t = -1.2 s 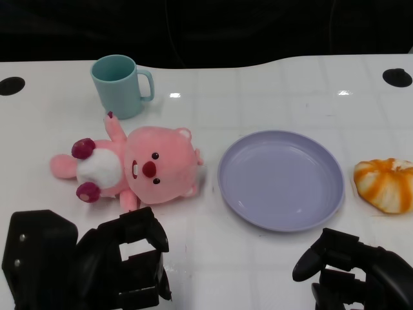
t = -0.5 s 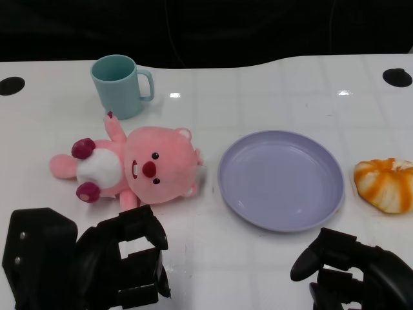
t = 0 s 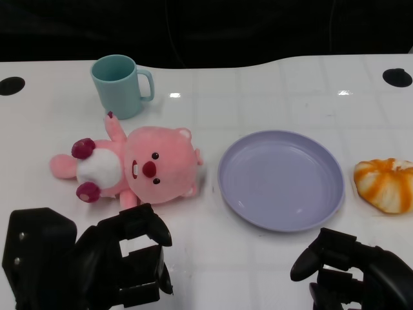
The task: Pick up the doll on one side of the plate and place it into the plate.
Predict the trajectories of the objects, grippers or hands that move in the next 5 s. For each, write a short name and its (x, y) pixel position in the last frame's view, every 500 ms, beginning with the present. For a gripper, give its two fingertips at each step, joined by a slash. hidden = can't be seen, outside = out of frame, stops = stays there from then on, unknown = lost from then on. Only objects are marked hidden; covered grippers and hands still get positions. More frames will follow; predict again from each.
pink plush doll: (134, 165) (134, 165) (134, 165) (134, 165) (134, 165) (133, 164) (131, 160) (130, 159) (130, 161) (136, 162) (152, 152)
left gripper: (161, 247)/(170, 245) (166, 229)/(176, 195) (162, 220)/(161, 147) (149, 211)/(148, 140) (136, 203)/(135, 134) (125, 195)/(124, 129) (119, 191)/(121, 133) (116, 187)/(118, 136) (116, 187)/(119, 138) (122, 187)/(122, 139) (136, 177)/(136, 130)

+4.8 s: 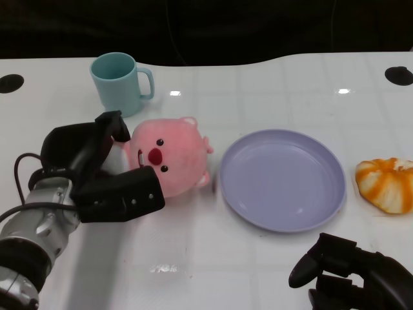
pink plush doll: (143, 160) (166, 139) (237, 129) (272, 135) (285, 146) (282, 160) stops
left gripper: (128, 185)/(126, 139) (148, 165)/(152, 116) (216, 150)/(221, 102) (251, 156)/(257, 108) (263, 158)/(269, 107) (261, 157)/(266, 101) (243, 160)/(253, 98) (233, 164)/(242, 99) (209, 177)/(226, 140) (174, 212)/(196, 207) (169, 252)/(178, 251)
right gripper: (310, 289)/(290, 285) (309, 289)/(290, 285) (307, 291)/(288, 287) (302, 295)/(283, 290) (301, 296)/(281, 291) (301, 295)/(281, 291) (302, 295)/(282, 291) (304, 296)/(284, 291) (308, 296)/(288, 292) stops

